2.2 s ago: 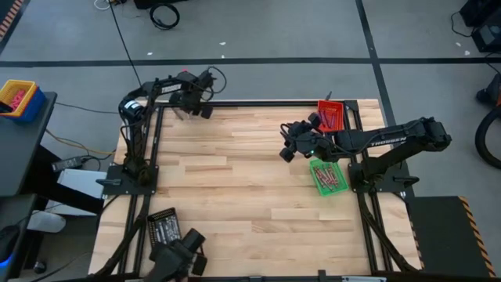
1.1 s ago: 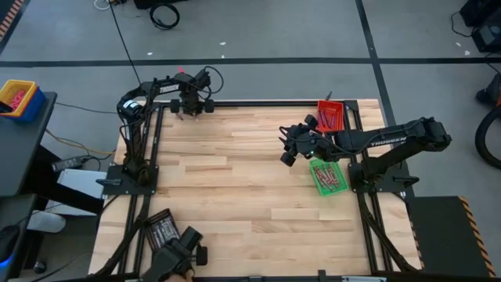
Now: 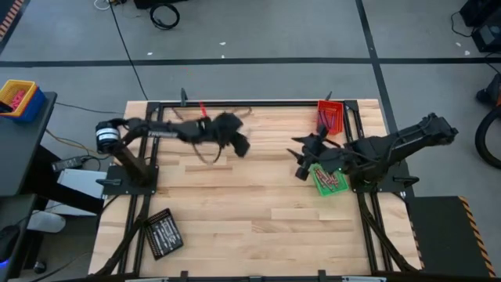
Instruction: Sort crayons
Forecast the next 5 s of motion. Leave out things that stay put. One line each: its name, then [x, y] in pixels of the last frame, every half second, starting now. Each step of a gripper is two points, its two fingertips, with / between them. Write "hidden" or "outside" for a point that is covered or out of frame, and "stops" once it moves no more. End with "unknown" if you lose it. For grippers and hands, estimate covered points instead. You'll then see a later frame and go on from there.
gray crayon: [249, 112] [269, 171] [236, 187] hidden hidden hidden hidden [167, 229] stops
robot's left gripper: [244, 136]/[245, 136] [269, 169]/[270, 170] [235, 187]/[236, 188] [208, 225]/[208, 226] [165, 242]/[167, 242] [163, 236]/[165, 236] [153, 230]/[159, 232] [174, 225]/[182, 228] [173, 183]/[179, 188] [201, 110]/[208, 112] [188, 102]/[194, 100]
robot's right gripper: [288, 148]/[293, 138] [276, 167]/[280, 156] [281, 155]/[286, 143] [270, 131]/[275, 119] [264, 116]/[269, 105] [263, 119]/[268, 108] [265, 120]/[271, 110] [281, 130]/[287, 120] [293, 142]/[301, 133] stops

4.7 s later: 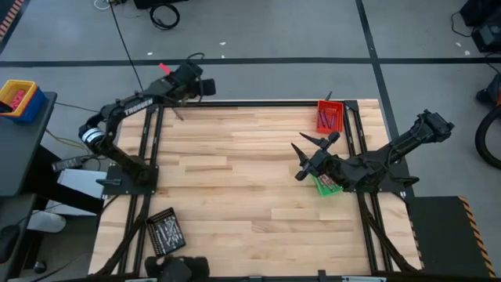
robot's left gripper: [198, 89]/[204, 88] [185, 106]/[191, 104] [183, 112]/[188, 109] [182, 118]/[187, 115] [178, 119]/[183, 115] [177, 118]/[182, 115] [186, 121]/[187, 120] [209, 135]/[211, 135] [221, 151]/[222, 152] [228, 166]/[229, 168] [226, 170]/[226, 172]
robot's right gripper: [292, 143]/[300, 133] [291, 142]/[298, 132] [291, 143]/[298, 134] [290, 143]/[297, 134] [289, 144]/[296, 135] [289, 145]/[296, 135] [289, 145]/[296, 135] [287, 146]/[294, 136] [285, 150]/[291, 139] [264, 179]/[264, 167] [249, 193]/[246, 179]

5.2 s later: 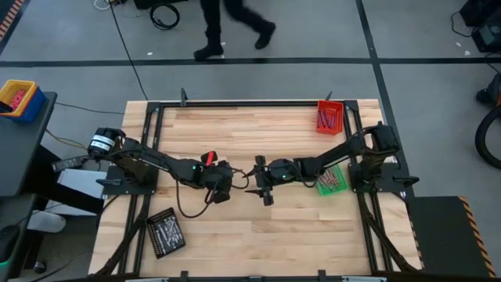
robot's left gripper: [226, 173]/[227, 175] [230, 181]/[230, 184] [232, 182]/[232, 185] [232, 184]/[232, 186] [232, 183]/[232, 186] [232, 183]/[232, 186] [228, 178]/[229, 185] [198, 160]/[204, 172] [218, 156]/[224, 169] [224, 150]/[229, 165] [223, 147]/[229, 161]
robot's right gripper: [245, 192]/[243, 178] [242, 194]/[240, 180] [239, 194]/[238, 182] [237, 186]/[237, 178] [238, 186]/[238, 181] [238, 184]/[238, 182] [239, 183]/[238, 182] [258, 158]/[258, 156] [321, 113]/[323, 112] [328, 118]/[330, 118] [322, 112]/[330, 111]

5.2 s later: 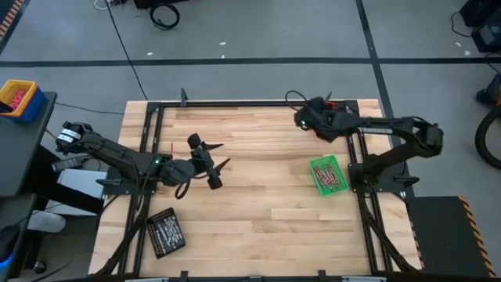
robot's left gripper: [223, 144]/[230, 158] [213, 131]/[218, 141] [200, 144]/[201, 152] [189, 157]/[188, 165] [184, 160]/[182, 168] [187, 159]/[186, 167] stops
robot's right gripper: [313, 107]/[323, 105] [273, 125]/[280, 117] [266, 131]/[273, 122] [258, 151]/[260, 141] [265, 153]/[266, 142] [270, 153]/[271, 141] [284, 157]/[284, 146] [300, 164]/[299, 155] [305, 154]/[305, 153] [308, 157]/[307, 157] [311, 159]/[311, 159]

